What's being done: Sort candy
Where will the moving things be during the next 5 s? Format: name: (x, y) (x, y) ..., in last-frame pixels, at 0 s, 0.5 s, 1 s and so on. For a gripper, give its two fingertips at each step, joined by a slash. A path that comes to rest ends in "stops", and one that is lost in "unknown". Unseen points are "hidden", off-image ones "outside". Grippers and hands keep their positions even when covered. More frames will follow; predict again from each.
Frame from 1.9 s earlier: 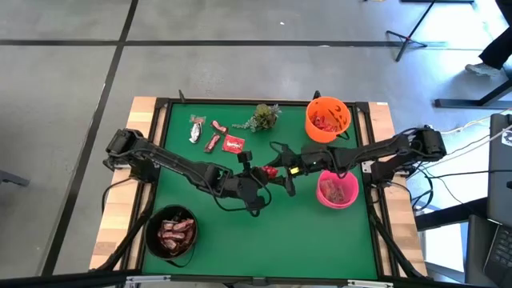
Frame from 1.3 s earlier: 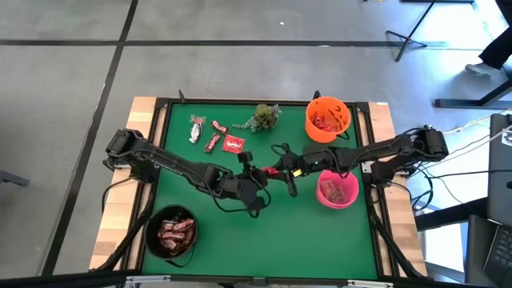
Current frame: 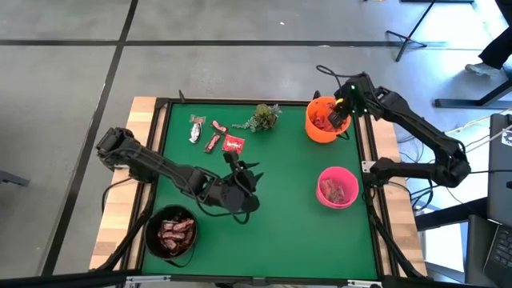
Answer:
red candy packet: (233, 144) (233, 144) (233, 144) (233, 144) (233, 147) (243, 145) (258, 141) (269, 137) (278, 133) (286, 129) (312, 120)
robot's left gripper: (259, 164)/(262, 172) (247, 140)/(251, 147) (240, 128)/(244, 135) (236, 136)/(242, 146) (233, 145)/(239, 153) (238, 150)/(239, 151) (262, 140)/(263, 141) (264, 142)/(265, 143) (264, 147)/(264, 148) (258, 142)/(261, 150) (230, 134)/(236, 142)
robot's right gripper: (332, 109)/(336, 105) (323, 107)/(329, 99) (320, 119)/(322, 108) (316, 127)/(318, 116) (316, 127)/(318, 116) (316, 126)/(317, 115) (296, 136)/(296, 126) (267, 143)/(269, 133) (264, 146)/(263, 142) (274, 136)/(274, 136) (321, 115)/(321, 115)

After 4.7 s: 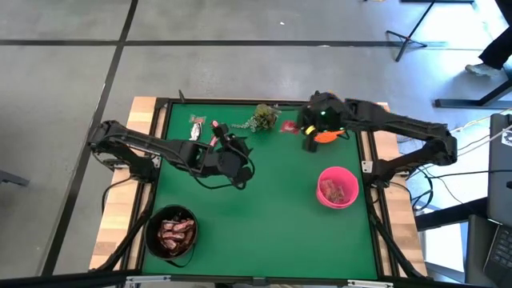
red candy packet: (290, 127) (326, 115) (325, 118) stops
brown candy bar: (212, 143) hidden hidden (212, 143) (212, 143) (212, 143) (212, 144) (212, 144) (213, 145) (212, 145) (205, 152)
robot's left gripper: (248, 138)/(252, 147) (229, 130)/(235, 138) (232, 121)/(237, 128) (223, 124)/(229, 129) (212, 136)/(217, 141) (210, 141)/(216, 147) (216, 141)/(220, 145) (216, 142)/(220, 147) (214, 140)/(220, 148) (214, 147)/(217, 151) (212, 153)/(213, 155)
robot's right gripper: (291, 127)/(291, 126) (330, 112)/(331, 111) (329, 117)/(332, 113) (327, 111)/(332, 104) (337, 110)/(338, 101) (335, 110)/(336, 101) stops

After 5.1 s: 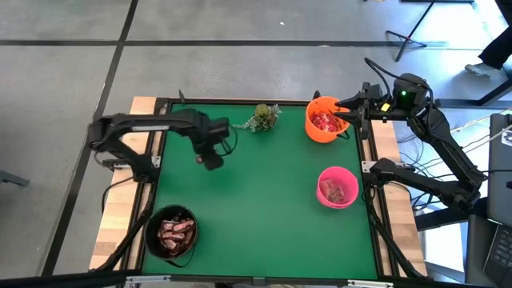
brown candy bar: (203, 154) (189, 193) (179, 229) stops
silver-white candy bar: hidden (195, 133) (195, 133) (195, 133) hidden hidden hidden hidden hidden (186, 178) hidden
robot's left gripper: (209, 157)/(210, 159) (186, 193)/(187, 195) (179, 223)/(181, 229) (188, 196)/(192, 204) (194, 148)/(201, 155) (191, 135)/(201, 141) (193, 136)/(204, 140) (196, 138)/(201, 140) (196, 141)/(196, 141) (190, 174)/(190, 174) (171, 229)/(171, 229)
robot's right gripper: (334, 113)/(335, 104) (334, 113)/(335, 104) (334, 113)/(335, 104) (330, 110)/(331, 101) (323, 117)/(322, 108) (317, 126)/(316, 116) (313, 127)/(313, 117) stops

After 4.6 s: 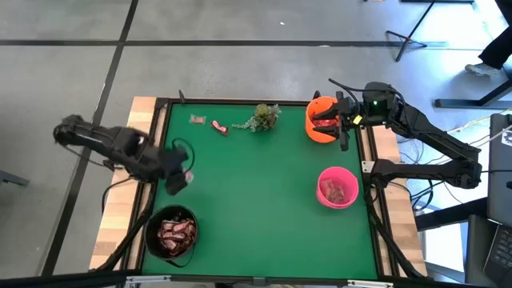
silver-white candy bar: (186, 178) hidden hidden (183, 241) stops
brown candy bar: (219, 127) (219, 127) (219, 127) (219, 127) (219, 127) hidden hidden hidden hidden hidden (174, 225)
robot's left gripper: (187, 182)/(187, 182) (170, 231)/(170, 231) (167, 237)/(169, 241) (182, 208)/(183, 212) (210, 140)/(214, 147) (217, 119)/(225, 129) (221, 124)/(226, 135) (223, 130)/(225, 135) (215, 144)/(215, 145) (176, 210)/(176, 210) (168, 228)/(168, 229)
robot's right gripper: (312, 129)/(312, 119) (312, 129)/(312, 119) (312, 127)/(312, 118) (304, 130)/(303, 120) (295, 131)/(294, 121) (297, 135)/(296, 125) stops

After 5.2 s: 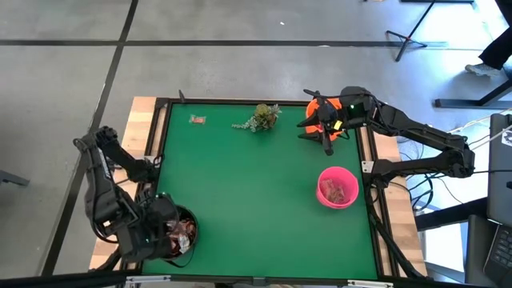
brown candy bar: (174, 225) hidden (181, 218) stops
pink candy in clear wrapper: (198, 120) (198, 120) hidden hidden hidden hidden hidden hidden (248, 151) (271, 159) (285, 164)
robot's left gripper: (168, 222)/(170, 228) (191, 193)/(194, 203) (223, 145)/(226, 155) (235, 124)/(239, 131) (222, 116)/(229, 119) (202, 117)/(209, 119) (199, 121)/(205, 124) (202, 125)/(202, 125) (244, 142)/(244, 142) (275, 166)/(275, 166) (286, 166)/(286, 166)
robot's right gripper: (298, 137)/(297, 127) (297, 136)/(297, 126) (298, 137)/(297, 127) (302, 141)/(301, 131) (307, 143)/(306, 133) (308, 142)/(308, 132) (308, 142)/(308, 132) (308, 142)/(308, 132) (306, 142)/(305, 131) (300, 155)/(299, 144) (285, 168)/(283, 158)

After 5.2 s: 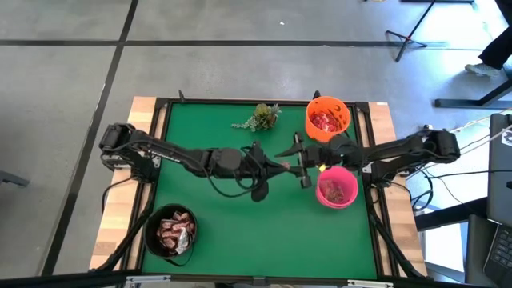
pink candy in clear wrapper: (286, 165) (284, 166) (274, 156) (258, 195) (254, 212) (252, 219) (252, 219) (252, 219) hidden hidden (265, 170)
robot's left gripper: (286, 169)/(286, 169) (285, 172)/(285, 172) (273, 162)/(273, 163) (258, 158)/(260, 168) (254, 165)/(257, 175) (258, 202)/(256, 213) (251, 206)/(247, 220) (250, 211)/(247, 219) (252, 201)/(252, 201) (261, 172)/(261, 172) (262, 170)/(262, 170)
robot's right gripper: (277, 168)/(275, 157) (274, 164)/(273, 163) (282, 158)/(282, 158) (301, 161)/(301, 161) (311, 167)/(311, 166) (308, 169)/(307, 164) (308, 170)/(307, 162) (307, 169)/(306, 161) (303, 168)/(302, 160) (277, 175)/(274, 165) (267, 179)/(264, 164)

